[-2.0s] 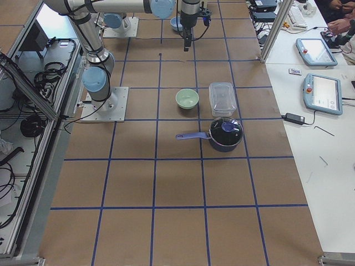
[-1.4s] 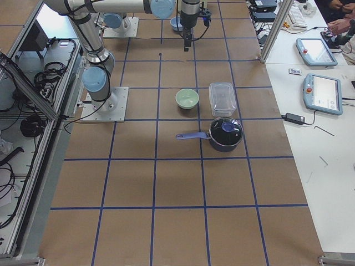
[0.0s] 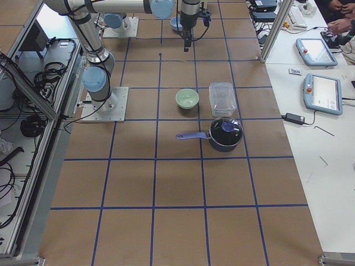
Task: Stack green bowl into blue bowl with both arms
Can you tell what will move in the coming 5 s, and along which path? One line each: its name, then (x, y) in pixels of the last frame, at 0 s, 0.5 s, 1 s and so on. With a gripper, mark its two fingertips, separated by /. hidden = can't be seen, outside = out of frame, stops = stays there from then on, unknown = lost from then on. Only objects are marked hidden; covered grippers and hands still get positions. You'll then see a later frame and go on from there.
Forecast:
green bowl: (187, 99) (187, 99) (187, 99) (187, 99) (187, 99) (187, 99) (187, 99) (187, 99) (190, 100) (196, 102) (199, 100)
blue bowl: (179, 24) (179, 24) hidden hidden hidden (187, 23) hidden hidden hidden hidden hidden
right gripper: (186, 52)/(186, 48) (186, 52)/(186, 48) (188, 60)/(188, 57) (190, 70)/(190, 66) (193, 81)/(194, 78) (195, 90)/(196, 87) (195, 94)/(197, 91) (195, 98)/(197, 96) (195, 99)/(198, 96) (196, 95)/(199, 94) (199, 93)/(202, 91)
left gripper: outside outside outside outside outside (189, 30)/(189, 28) (192, 39)/(192, 37) (195, 49)/(195, 46) (198, 50)/(198, 48) (202, 43)/(202, 41) (198, 21)/(198, 18)

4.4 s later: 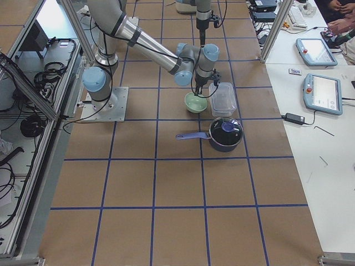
green bowl: (196, 103) (199, 101) (200, 89) (200, 76) (201, 64) (202, 53) (201, 50) (198, 53) stops
right gripper: (196, 96)/(199, 94) (199, 93)/(201, 91) (199, 82)/(201, 80) (200, 69)/(201, 67) (200, 58)/(200, 56) (200, 47)/(199, 45) (200, 43)/(198, 41) (199, 45)/(197, 43) (201, 49)/(200, 47) (204, 54)/(203, 51) (204, 58)/(204, 55)
left gripper: (202, 47)/(202, 44) (199, 24)/(199, 21) outside outside outside outside outside outside outside outside outside

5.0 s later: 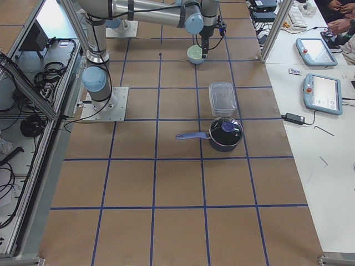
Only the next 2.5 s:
right gripper: (204, 58)/(204, 55) (195, 56)/(196, 53) (189, 54)/(189, 51) (188, 53)/(188, 50) (186, 52)/(187, 49) (185, 52)/(186, 48)

